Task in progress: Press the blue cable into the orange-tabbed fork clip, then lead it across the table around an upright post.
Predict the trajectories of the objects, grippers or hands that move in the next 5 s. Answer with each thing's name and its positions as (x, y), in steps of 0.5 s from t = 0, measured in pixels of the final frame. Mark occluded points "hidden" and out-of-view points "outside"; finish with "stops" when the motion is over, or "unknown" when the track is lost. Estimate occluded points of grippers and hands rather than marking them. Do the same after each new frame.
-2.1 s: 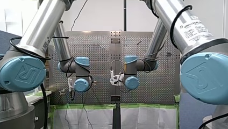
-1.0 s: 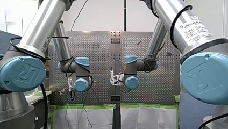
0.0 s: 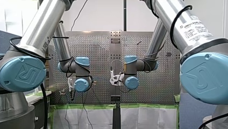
robot's left gripper: (90, 79) (90, 79) (90, 79) (90, 79) (90, 79) (90, 81) (89, 85) (89, 85) (89, 85) (87, 82) (88, 78)
robot's right gripper: (122, 76) (122, 76) (122, 76) (122, 76) (122, 76) (121, 78) (122, 89) (122, 90) (122, 90) (118, 78) (118, 70)

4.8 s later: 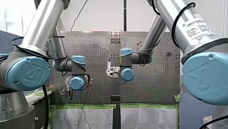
thin blue cable: (81, 105) (82, 105) (79, 106) (78, 107) stops
robot's left gripper: (87, 77) (86, 79) (85, 82) (82, 88) (81, 86) (81, 86) (81, 86) (81, 89) (82, 88) stops
robot's right gripper: (118, 70) (118, 74) (116, 82) (115, 89) (116, 90) (117, 90) (116, 91) (116, 91) (118, 91) (120, 91) (120, 93)

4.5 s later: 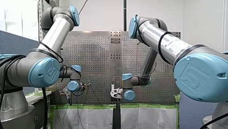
thin blue cable: (78, 107) (77, 107) (76, 107) (76, 107) (77, 107) (76, 107) (75, 107) (78, 107) (82, 107) stops
robot's left gripper: (83, 87) (82, 87) (82, 87) (82, 89) (83, 87) (82, 85) (81, 86) (80, 90) (80, 93) (82, 89) (84, 88)
robot's right gripper: (120, 91) (120, 93) (121, 95) (122, 95) (123, 94) (125, 92) stops

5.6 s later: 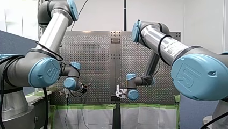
robot's left gripper: (85, 89) (84, 91) (84, 91) (88, 91) (92, 87) (93, 84) (94, 88) (94, 86) stops

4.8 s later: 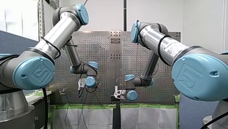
thin blue cable: (82, 106) (82, 106) (82, 106) (82, 106) (82, 106) (82, 106) (83, 103) (84, 100) (85, 97) (85, 95) (86, 93)
robot's left gripper: (95, 84) (95, 88) (95, 87) (95, 87) (95, 87) (95, 87) (103, 81) (112, 76) (111, 70) (110, 64) (108, 60)
robot's right gripper: (123, 93) (123, 93) (123, 94) (123, 94) (123, 94) (123, 93) (124, 85) (126, 73) (127, 63) (127, 59) (128, 55)

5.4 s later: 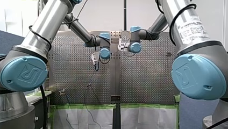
thin blue cable: (86, 91) (87, 89) (88, 87) (89, 84) (90, 83) (90, 83) (90, 83) (91, 82) stops
robot's left gripper: (107, 56) (107, 50) (107, 46) (108, 41) (110, 38) (114, 35) (117, 36) (122, 35) (124, 34) (126, 37) (127, 42)
robot's right gripper: (127, 47) (128, 42) (131, 37) (134, 34) (139, 32) (143, 32) (147, 31) (151, 31) (155, 32) (158, 37) (161, 41)

